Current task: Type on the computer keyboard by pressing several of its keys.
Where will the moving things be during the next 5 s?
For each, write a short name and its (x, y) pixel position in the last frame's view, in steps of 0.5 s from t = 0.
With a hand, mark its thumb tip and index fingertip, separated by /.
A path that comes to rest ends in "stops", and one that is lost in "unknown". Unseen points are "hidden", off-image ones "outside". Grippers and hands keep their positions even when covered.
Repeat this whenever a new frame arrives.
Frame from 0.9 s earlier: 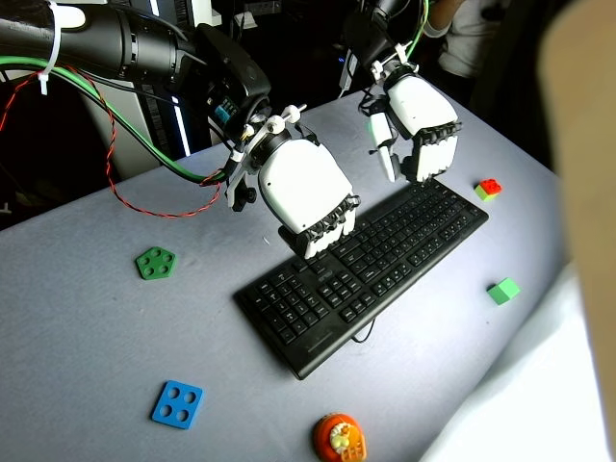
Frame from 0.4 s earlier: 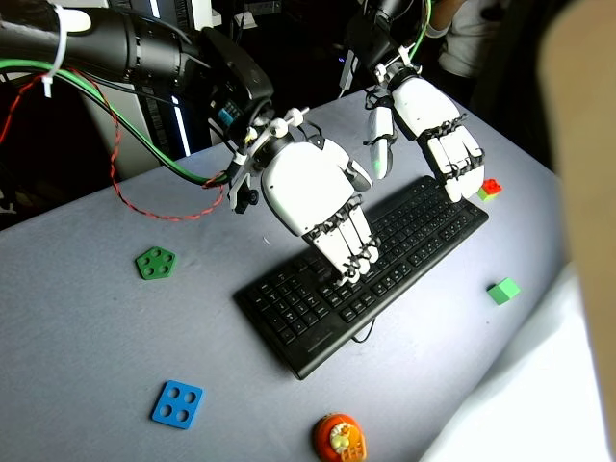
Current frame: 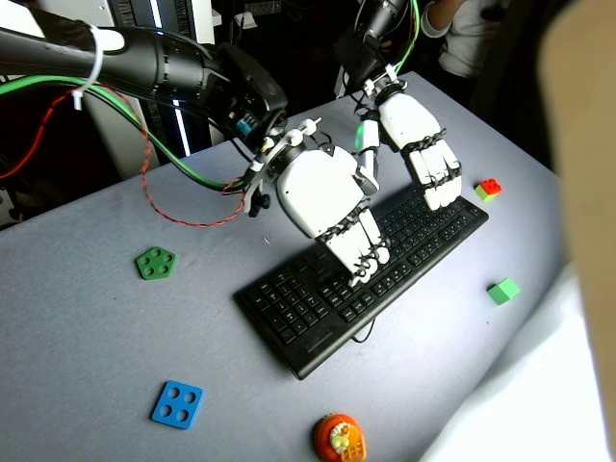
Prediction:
left white robot hand: (372, 191)/(384, 260) (389, 188)/(398, 257) (392, 194)/(399, 259) (388, 192)/(390, 252) (388, 192)/(389, 252) (387, 192)/(389, 252) (387, 192)/(389, 252) (387, 185)/(388, 251) (384, 176)/(386, 243) (384, 177)/(381, 242) (385, 179)/(380, 243)
right white robot hand: (371, 184)/(434, 208) (361, 188)/(419, 216) (361, 193)/(411, 223) (363, 193)/(408, 224) (366, 192)/(413, 223) (369, 191)/(417, 222) (372, 190)/(422, 221) (383, 197)/(437, 225) (384, 205)/(437, 229) (391, 208)/(442, 227) (393, 209)/(447, 225)

